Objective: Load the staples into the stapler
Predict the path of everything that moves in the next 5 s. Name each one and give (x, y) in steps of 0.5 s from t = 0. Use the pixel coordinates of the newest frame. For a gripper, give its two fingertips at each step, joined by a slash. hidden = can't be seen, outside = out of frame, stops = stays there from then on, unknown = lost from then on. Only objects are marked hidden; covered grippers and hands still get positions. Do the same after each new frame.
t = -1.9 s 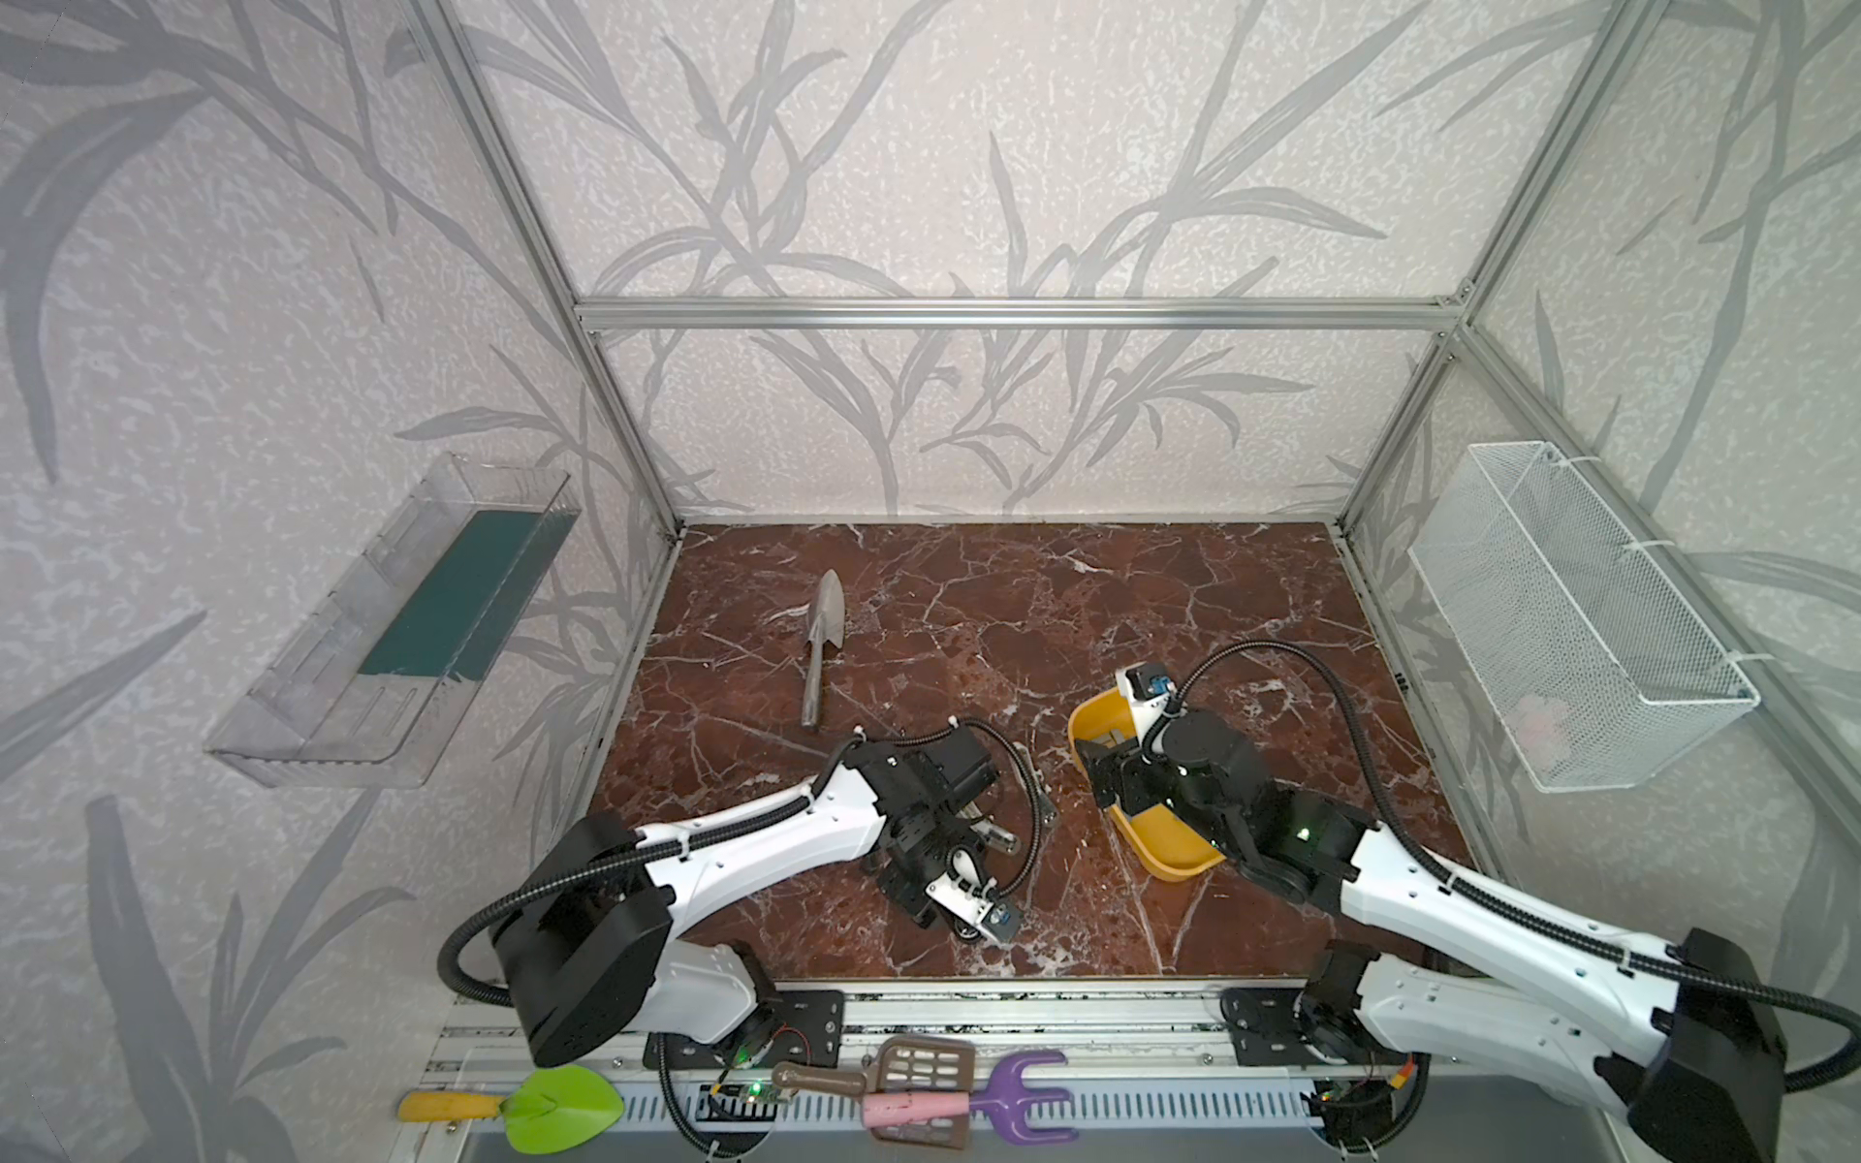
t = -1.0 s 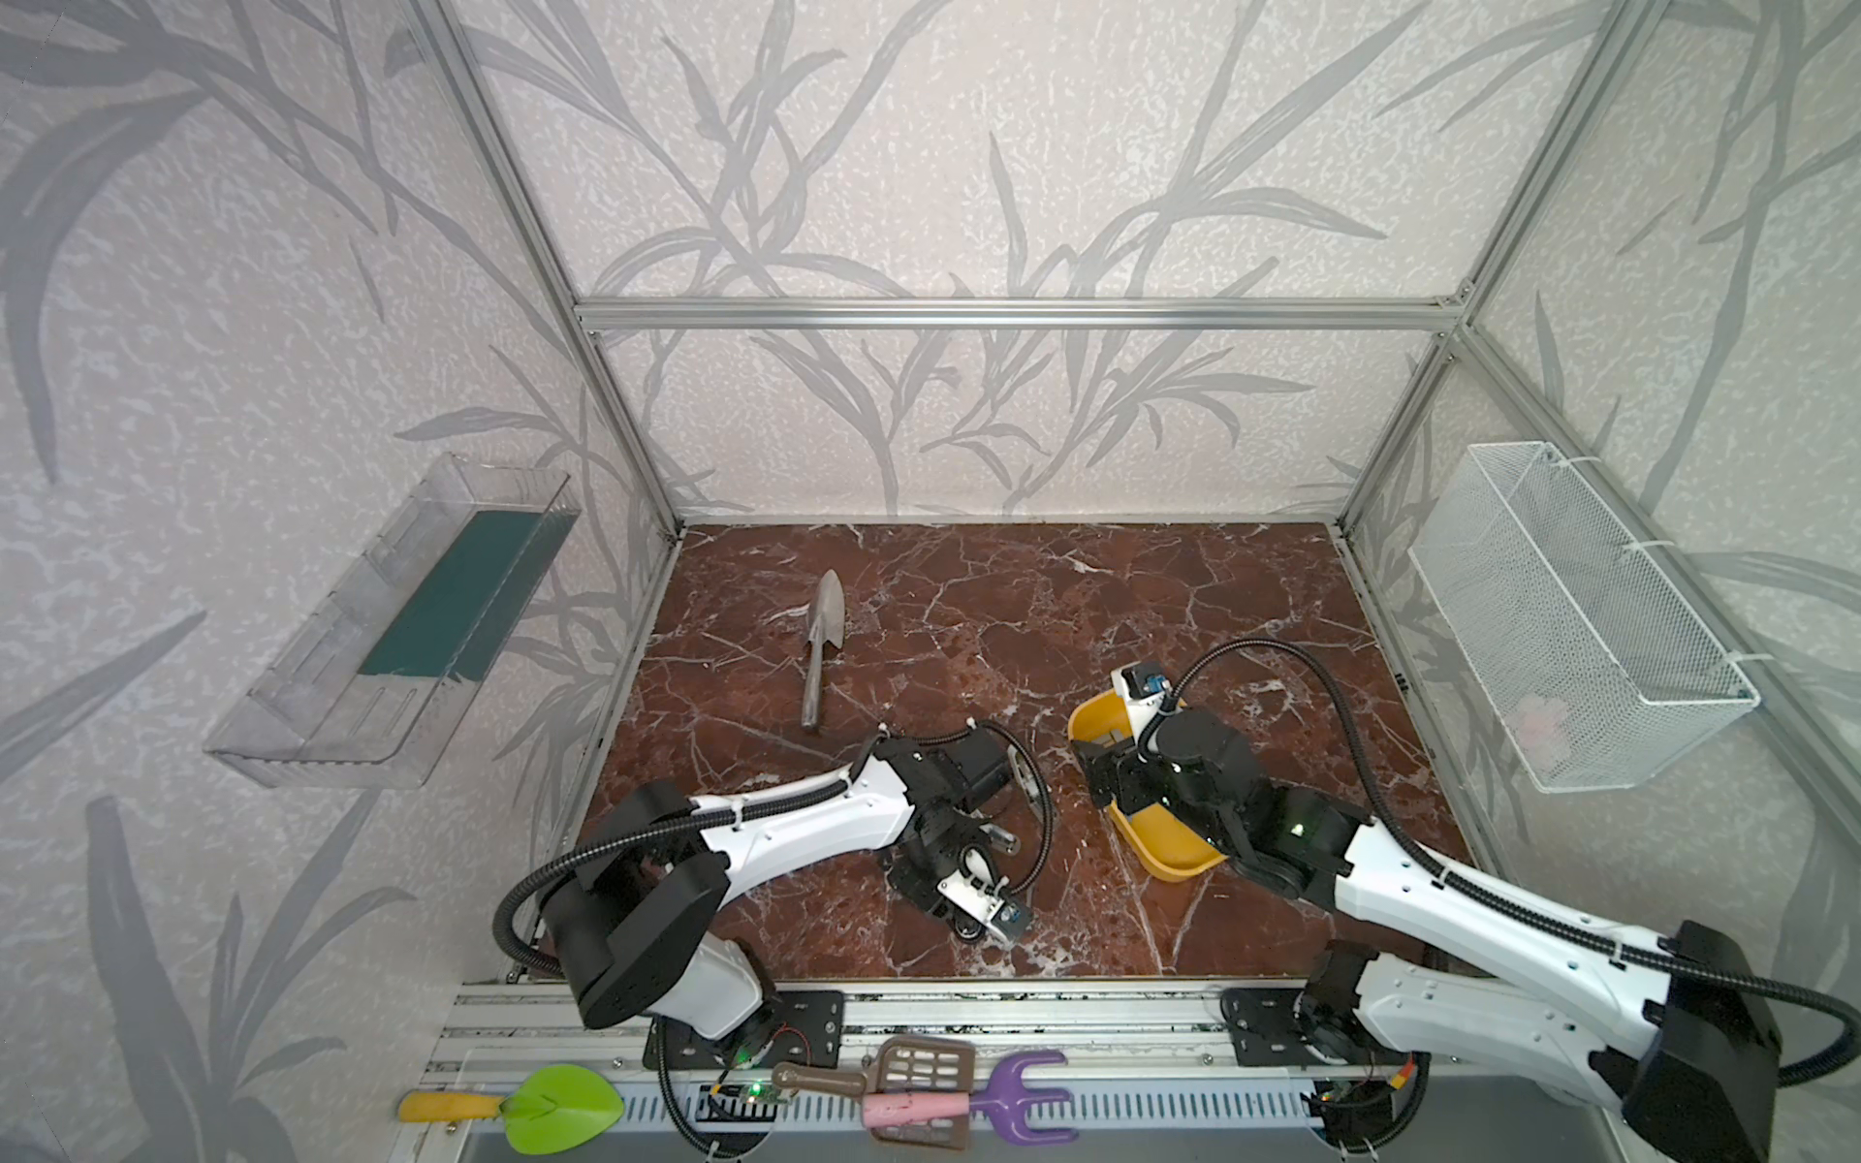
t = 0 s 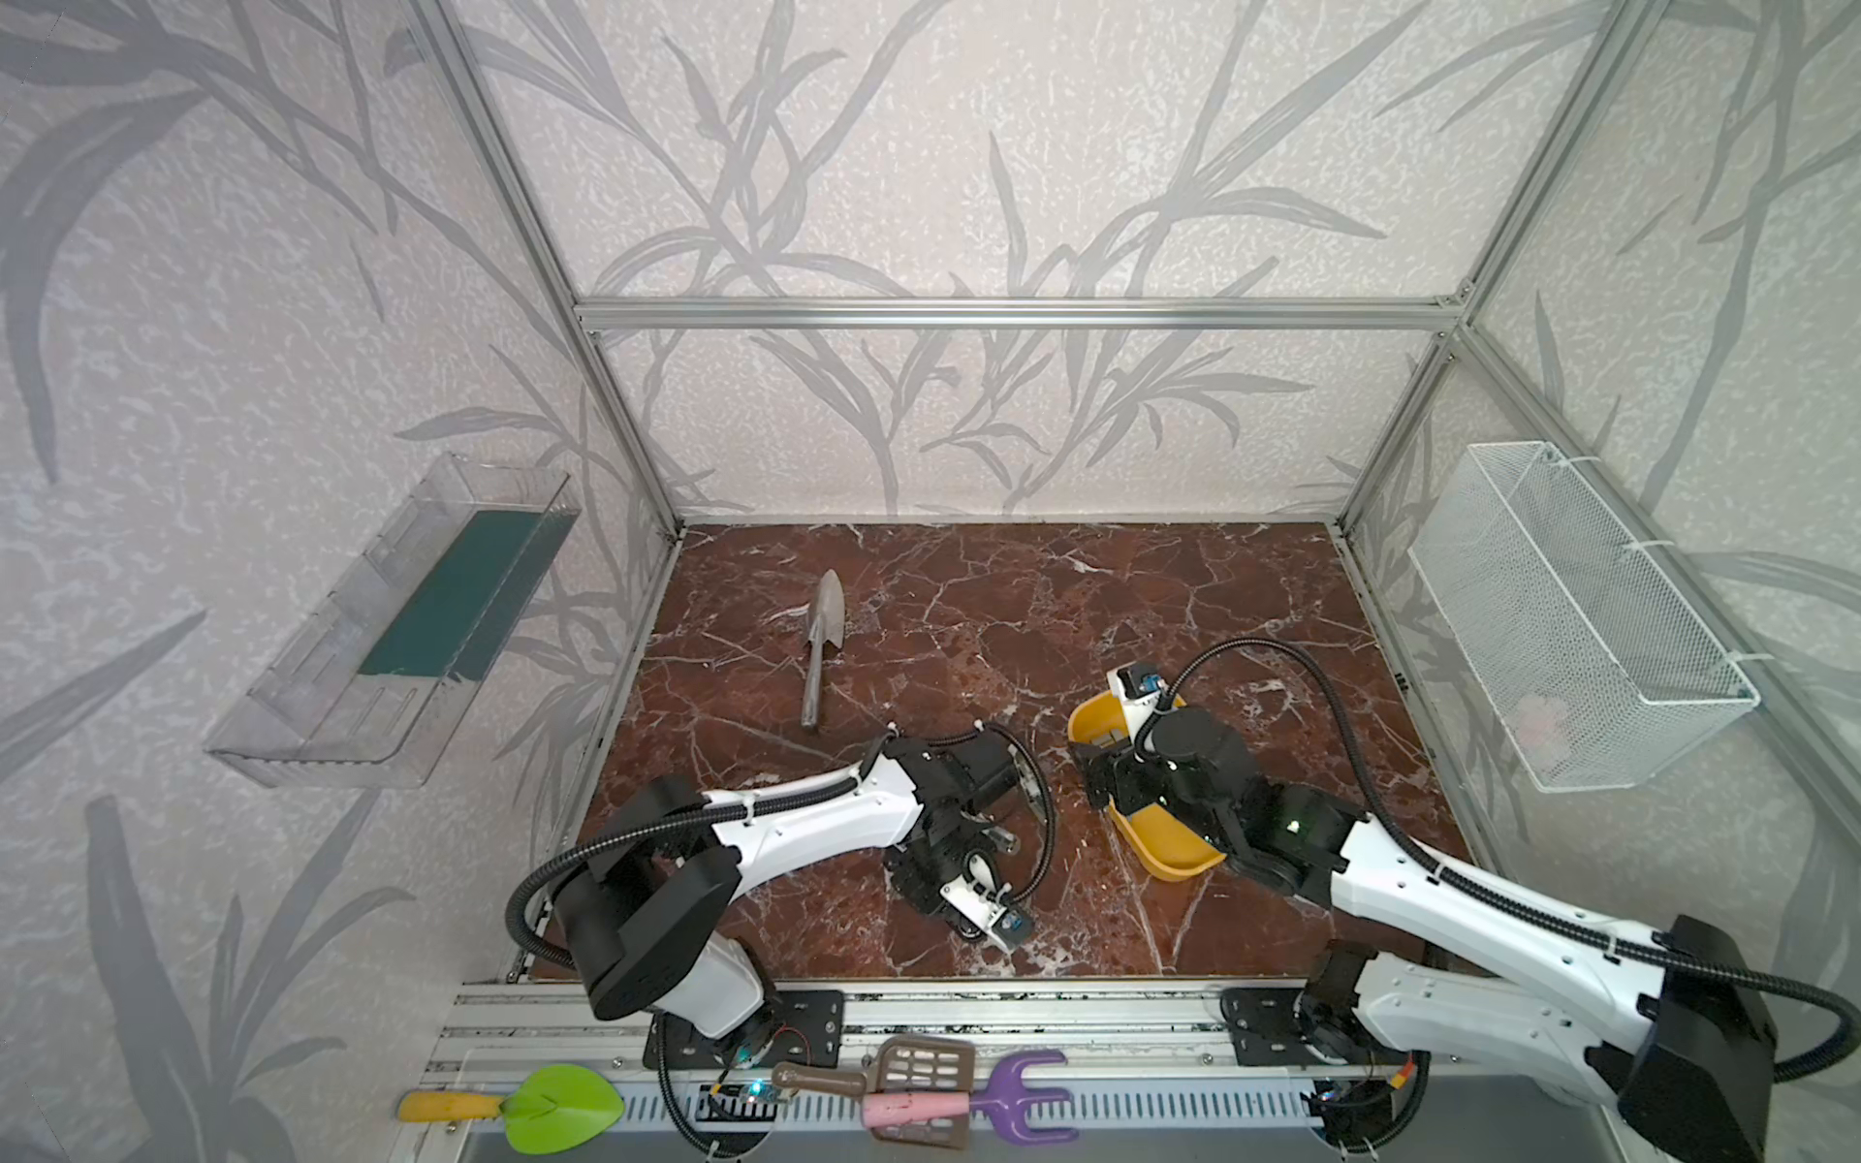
black stapler: (904, 875) (907, 838) (933, 799) (960, 772) (966, 753) (962, 745) (956, 743) (965, 768) (980, 799) stops
robot's left gripper: (972, 905)/(957, 921) (976, 852)/(962, 871) (982, 791)/(976, 813) (993, 756)/(992, 779) (993, 759)/(992, 783) (962, 737)/(965, 762) (965, 740)/(968, 765) (986, 753)/(985, 778) (997, 796)/(991, 821) (993, 799)/(987, 825) (976, 779)/(973, 806)
robot's right gripper: (1072, 745)/(1134, 716) (1071, 739)/(1127, 715) (1038, 768)/(1075, 737) (1022, 774)/(1045, 751) (1014, 762)/(1022, 756) (1010, 732)/(1015, 729) (1026, 760)/(1046, 744) (1038, 803)/(1051, 774) (1012, 820)/(1026, 784) (991, 819)/(1002, 791) (983, 811)/(995, 784)

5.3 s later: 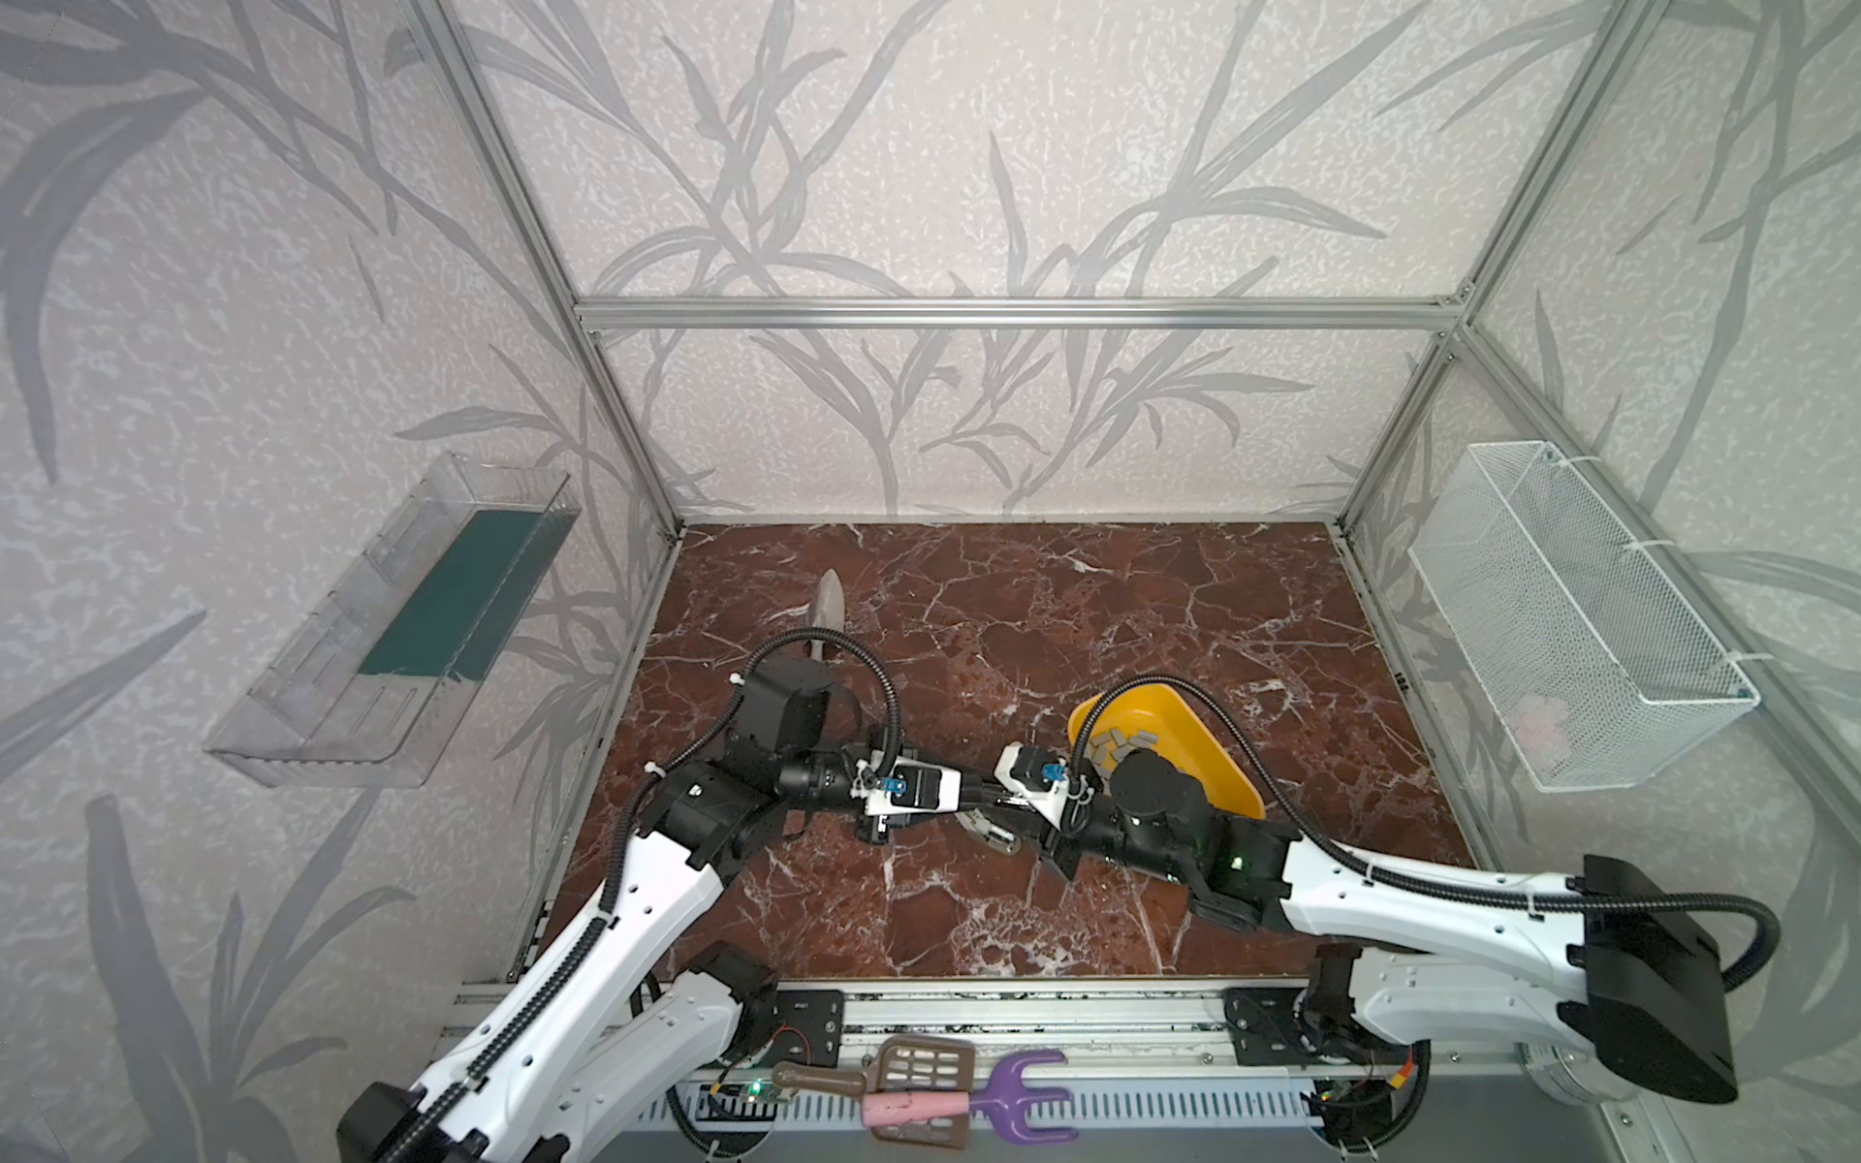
black stapler: (974, 797) (975, 798) (977, 794) (972, 783) (965, 790) (933, 812) (877, 840) (884, 828) (896, 816) (912, 798) (913, 797)
robot's left gripper: (975, 776)/(972, 804) (958, 764)/(956, 791) (916, 713)/(916, 740) (890, 701)/(891, 728) (845, 640)/(869, 683) (793, 583)/(840, 623) (734, 556)/(815, 588) (741, 556)/(820, 589) (718, 551)/(802, 575) (701, 537)/(784, 543) (694, 643)/(753, 592)
robot's right gripper: (983, 812)/(995, 784) (983, 812)/(988, 797) (996, 812)/(1001, 798) (1014, 812)/(1020, 798) (1026, 821)/(1031, 808) (984, 858)/(992, 845) (911, 894)/(920, 883) (929, 863)/(940, 855) (922, 859)/(933, 854) (917, 859)/(944, 848) (893, 871)/(954, 827)

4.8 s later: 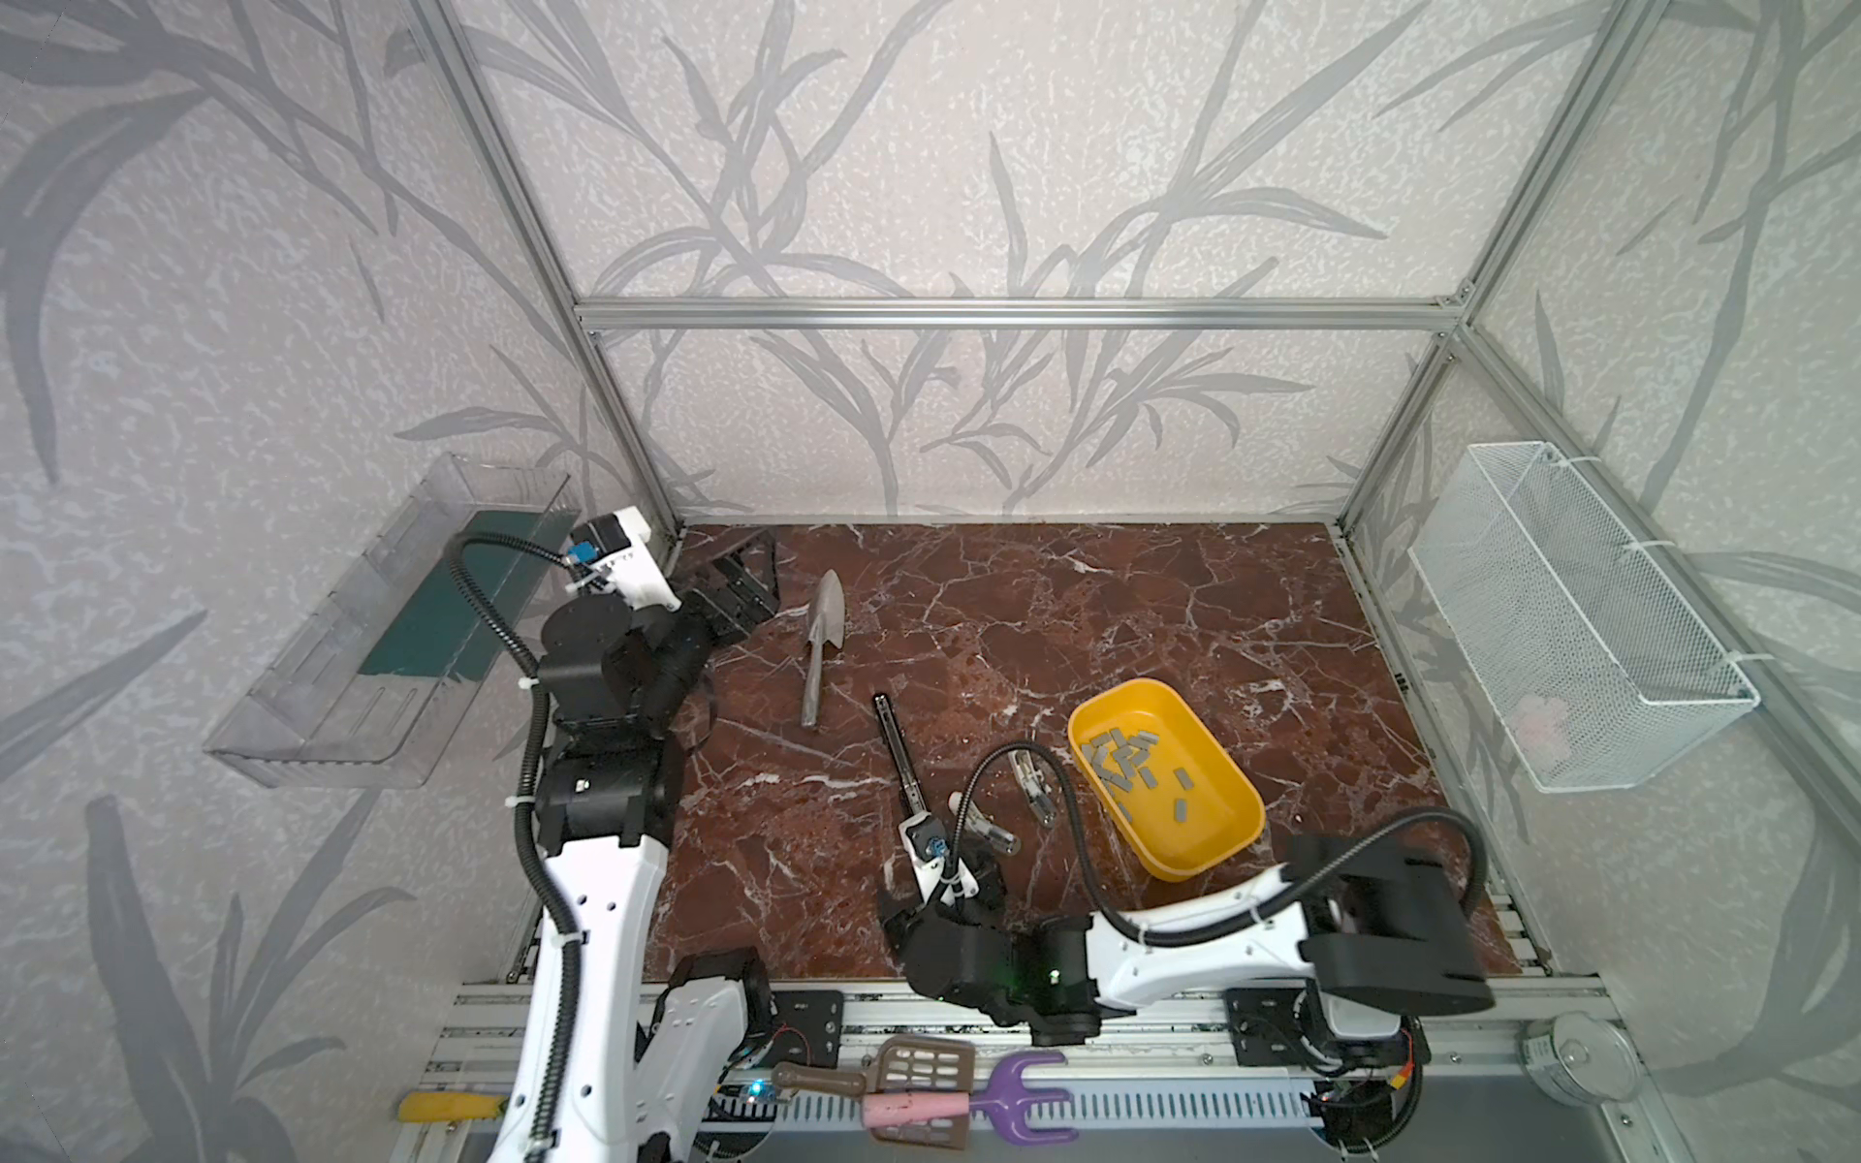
robot's left gripper: (705, 562)/(767, 533) (750, 749)/(806, 708) (745, 783)/(805, 743) (744, 760)/(804, 724) stops
robot's right gripper: (878, 879)/(944, 838) (1083, 725)/(1129, 707) (1165, 762)/(1185, 756) (1148, 786)/(1165, 780) (1151, 829)/(1163, 826) (1115, 854)/(1126, 849) (1110, 794)/(1131, 787) (1128, 779)/(1151, 774) stops

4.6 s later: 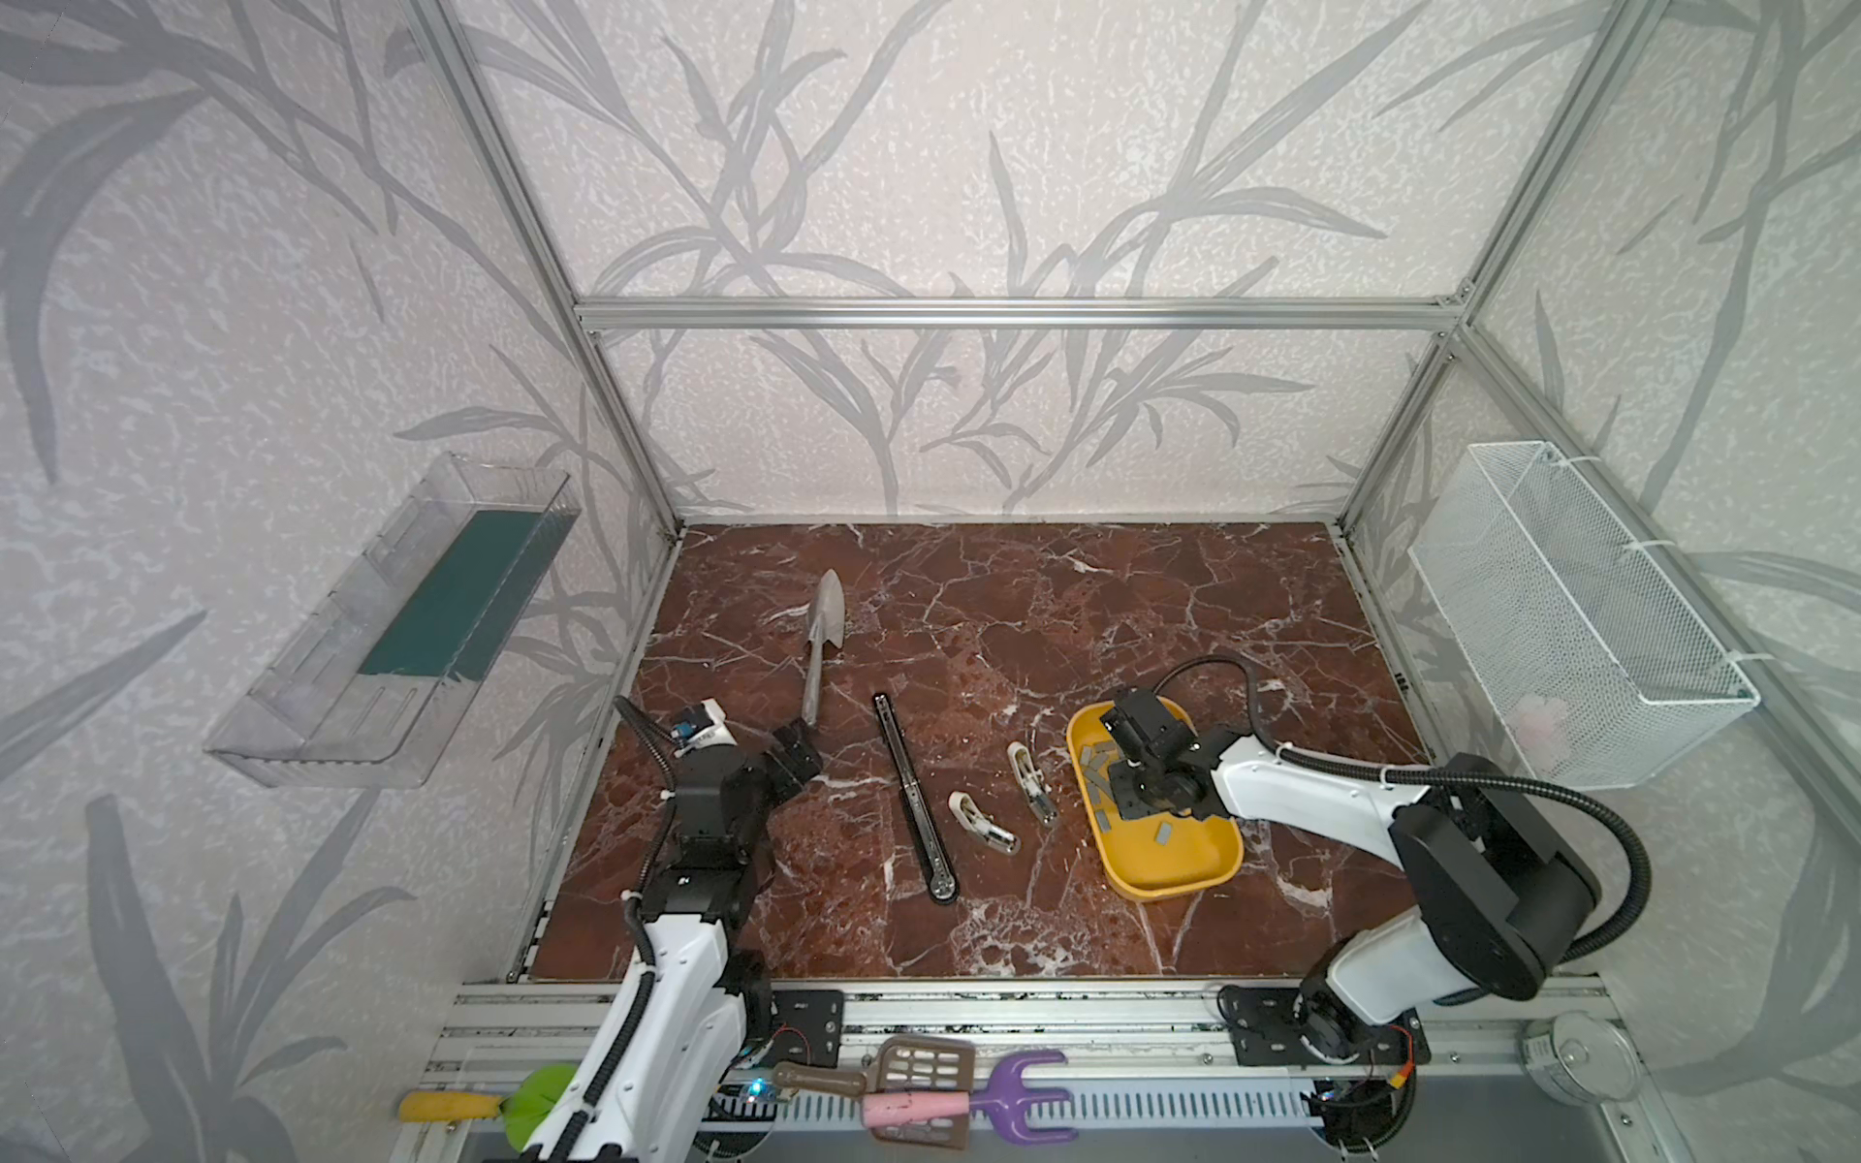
robot's left gripper: (741, 758)/(801, 721) (742, 759)/(801, 721) (738, 764)/(794, 722) (787, 789)/(825, 749) (872, 808)/(917, 780) (892, 825)/(939, 802) (929, 843)/(978, 827) (935, 832)/(992, 819) (809, 779)/(880, 757) (744, 799)/(819, 765) (741, 813)/(814, 778)
robot's right gripper: (1130, 788)/(1145, 784) (1132, 786)/(1143, 784) (1144, 758)/(1153, 756) (1038, 733)/(1046, 728) (1059, 745)/(1067, 740) (1061, 737)/(1069, 733) (1063, 737)/(1071, 732) (1068, 735)/(1075, 731) (1068, 741)/(1076, 737) (983, 755)/(992, 751) (950, 789)/(959, 784)

